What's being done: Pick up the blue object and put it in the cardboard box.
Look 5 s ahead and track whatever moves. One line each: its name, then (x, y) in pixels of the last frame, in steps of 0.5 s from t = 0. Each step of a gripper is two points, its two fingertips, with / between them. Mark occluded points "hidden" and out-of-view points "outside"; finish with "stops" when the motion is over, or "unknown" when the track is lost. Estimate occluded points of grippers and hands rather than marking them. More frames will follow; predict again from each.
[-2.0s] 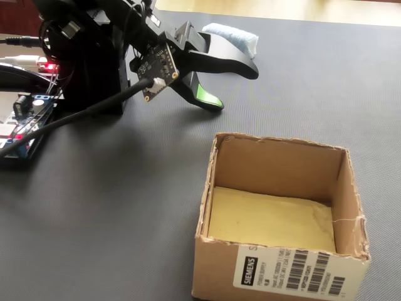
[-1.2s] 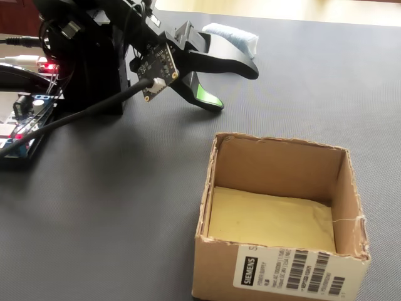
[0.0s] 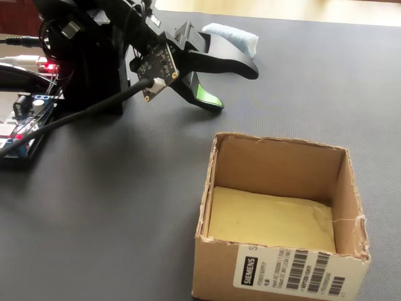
light blue yarn spool: (229, 43) (229, 43) (229, 43) (229, 43) (229, 43) (229, 43) (229, 43) (229, 43) (229, 43) (229, 43) (242, 38)
black robot gripper: (221, 108)/(256, 77) (221, 107)/(256, 74) (222, 106)/(256, 72) (221, 101)/(254, 66) (215, 85)/(244, 46) (207, 76)/(233, 36) (197, 70)/(222, 29) (209, 48)/(240, 11) (199, 56)/(231, 28) (204, 56)/(235, 29) (220, 49)/(250, 24)

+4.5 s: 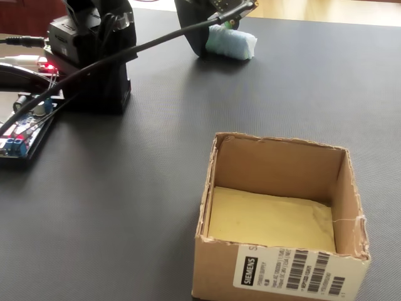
light blue yarn spool: (229, 43) (242, 38) (256, 34) (270, 39) (284, 49) (295, 75) (294, 164) (293, 235) stops
black robot gripper: (204, 56)/(235, 29) (220, 49)/(250, 24) (237, 43)/(265, 20) (252, 45)/(285, 24) (266, 54)/(308, 34) (278, 71)/(324, 52) (275, 121)/(310, 107) (276, 154)/(303, 142) (292, 117)/(326, 94) (274, 109)/(309, 83) (248, 107)/(282, 80)

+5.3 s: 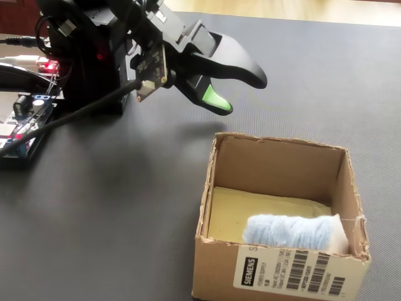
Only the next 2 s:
black robot gripper: (229, 113)/(264, 86) (225, 115)/(258, 87) (222, 117)/(254, 88) stops

